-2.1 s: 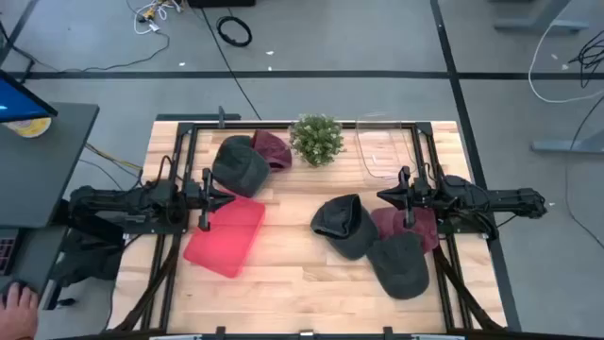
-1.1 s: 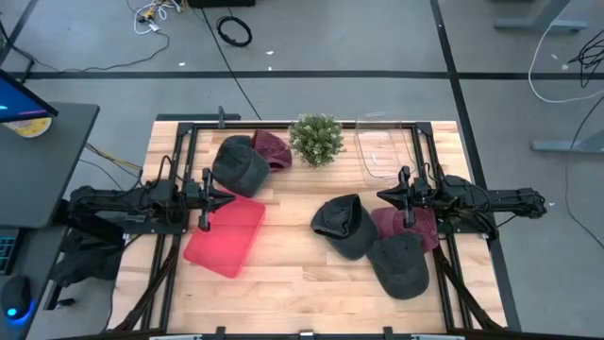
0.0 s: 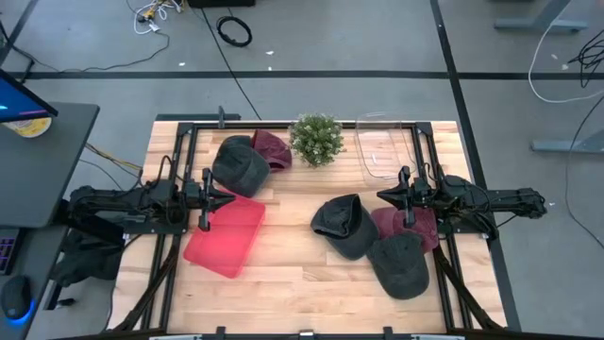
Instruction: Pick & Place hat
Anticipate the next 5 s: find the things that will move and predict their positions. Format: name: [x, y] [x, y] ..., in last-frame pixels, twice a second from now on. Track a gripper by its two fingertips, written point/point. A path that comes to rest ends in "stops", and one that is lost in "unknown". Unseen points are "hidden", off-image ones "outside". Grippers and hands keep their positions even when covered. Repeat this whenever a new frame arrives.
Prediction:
robot's left gripper: [236, 197]/[236, 199] [236, 197]/[236, 199] [235, 194]/[235, 196] [214, 160]/[214, 161] [178, 104]/[180, 105] [208, 105]/[212, 106] [219, 119]/[231, 124] [216, 135]/[228, 140] [212, 134]/[226, 144] [219, 137]/[232, 147] [216, 150]/[228, 159]
robot's right gripper: [377, 195]/[377, 194] [377, 195]/[377, 194] [378, 193]/[378, 192] [403, 150]/[403, 149] [423, 104]/[423, 103] [425, 96]/[426, 95] [393, 116]/[395, 113] [368, 136]/[371, 132] [356, 147]/[358, 142] stops

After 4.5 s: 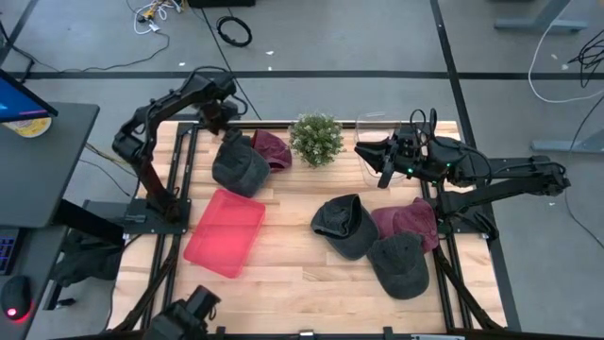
dark gray baseball cap: [241, 166] [241, 167] [241, 167] [243, 168] [245, 171] [247, 163] [248, 155] [260, 141] [268, 138] [273, 143] [274, 144]
robot's left gripper: [219, 137]/[232, 147] [216, 150]/[228, 159] [222, 145]/[235, 153] [224, 154]/[229, 157] [222, 162]/[222, 162] [231, 155]/[231, 155] [235, 134]/[235, 134] [240, 114]/[240, 114] [244, 115]/[244, 115] [249, 122]/[249, 122] [250, 123]/[250, 123]
robot's right gripper: [355, 149]/[356, 144] [355, 148]/[356, 144] [355, 148]/[357, 144] [355, 148]/[357, 144] [355, 148]/[357, 144] [355, 148]/[357, 144] [354, 148]/[359, 138] [356, 137]/[362, 129] [338, 143]/[338, 139] [317, 138]/[311, 140] [309, 138]/[297, 145]

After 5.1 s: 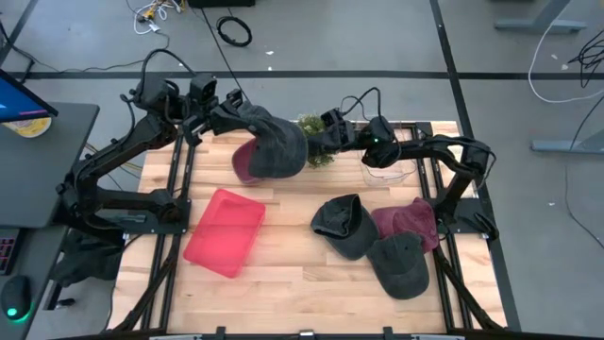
dark gray baseball cap: [275, 144] [278, 142] [281, 140] [287, 128] [308, 113] [348, 112] [387, 122] [391, 142] [390, 143] [386, 139] [380, 137]
robot's left gripper: [250, 123]/[250, 123] [249, 126]/[249, 126] [247, 131]/[246, 131] [257, 114]/[244, 126] [257, 109]/[239, 126] [261, 104]/[251, 119] [261, 98]/[256, 113] [262, 100]/[258, 114] [261, 99]/[259, 113] [263, 100]/[261, 116] [263, 103]/[261, 118]
robot's right gripper: [308, 138]/[294, 144] [305, 138]/[295, 141] [302, 138]/[301, 138] [305, 132]/[305, 132] [326, 110]/[325, 110] [375, 113]/[375, 113] [405, 122]/[405, 122] [400, 134]/[400, 134] [401, 133]/[401, 133] [399, 131]/[399, 131] [392, 124]/[392, 124]

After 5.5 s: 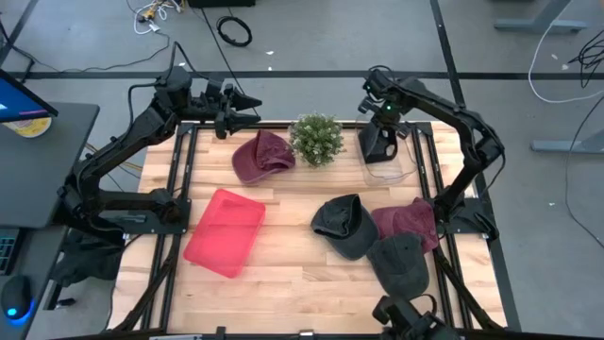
dark gray baseball cap: [399, 265] [399, 265] [399, 265] [399, 265] [399, 265] [399, 265] [399, 269] [399, 274] [398, 273] [398, 274] [391, 252]
robot's left gripper: [263, 103]/[261, 119] [263, 104]/[261, 119] [263, 104]/[261, 119] [262, 111]/[261, 126] [262, 112]/[261, 128] [266, 123]/[264, 136] [270, 126]/[270, 139] stops
robot's right gripper: [379, 127]/[379, 128] [375, 131]/[377, 132] [372, 123]/[388, 129] [391, 128]/[409, 132] [399, 175]/[407, 163] [409, 223]/[408, 208] [409, 243]/[405, 228] [415, 249]/[409, 239] [416, 253]/[409, 243] [413, 263]/[406, 253] [415, 252]/[415, 252]

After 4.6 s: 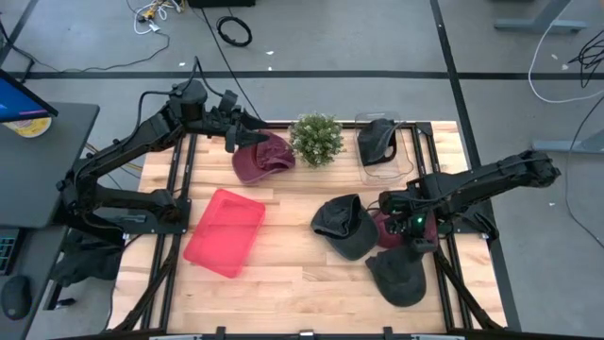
dark gray baseball cap: [398, 274] [389, 246] [379, 213] [365, 170] [351, 128] [340, 112] [330, 113] [325, 112] [322, 115] [313, 105] [303, 91]
robot's left gripper: [270, 126]/[270, 138] [270, 126]/[270, 138] [274, 130]/[271, 144] [281, 127]/[277, 151] [278, 117]/[288, 150] [285, 108]/[297, 135] [282, 95]/[296, 124] [286, 104]/[293, 117] [289, 113]/[290, 114] [284, 114]/[285, 115] [271, 112]/[272, 113]
robot's right gripper: [412, 262]/[407, 254] [416, 248]/[416, 248] [381, 195]/[381, 195] [371, 135]/[371, 135] [366, 92]/[366, 92] [337, 87]/[337, 87] [335, 87]/[335, 87] [336, 87]/[336, 87] [334, 95]/[333, 95] [347, 100]/[330, 104] [369, 99]/[360, 94]

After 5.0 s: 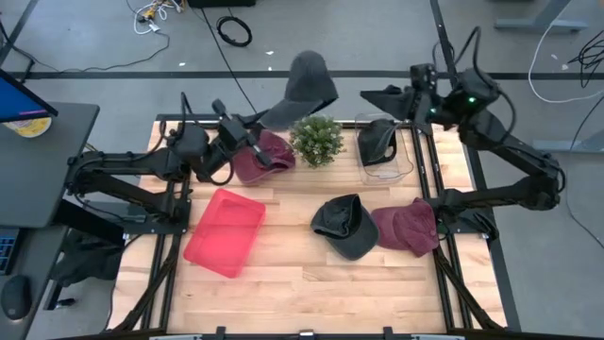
dark gray baseball cap: [303, 91] [302, 101] [305, 106] [319, 91] [334, 75] [343, 66] [344, 68] [346, 67] [377, 73] [401, 93] [408, 118]
robot's left gripper: [271, 112]/[272, 113] [278, 120]/[278, 120] [283, 135]/[283, 135] [289, 102]/[289, 102] [303, 89]/[304, 89] [307, 89]/[308, 89] [306, 92]/[307, 92] [305, 91]/[307, 93] [306, 101]/[312, 109] [325, 124]/[330, 139] [336, 127]/[340, 145]
robot's right gripper: [369, 99]/[360, 94] [356, 122]/[359, 110] [329, 137]/[334, 123] [335, 125]/[338, 123] [336, 106]/[336, 114] [326, 100]/[327, 109] [331, 95]/[331, 102] [331, 98]/[331, 98] [370, 90]/[370, 91] [412, 121]/[412, 121] [403, 138]/[403, 138]

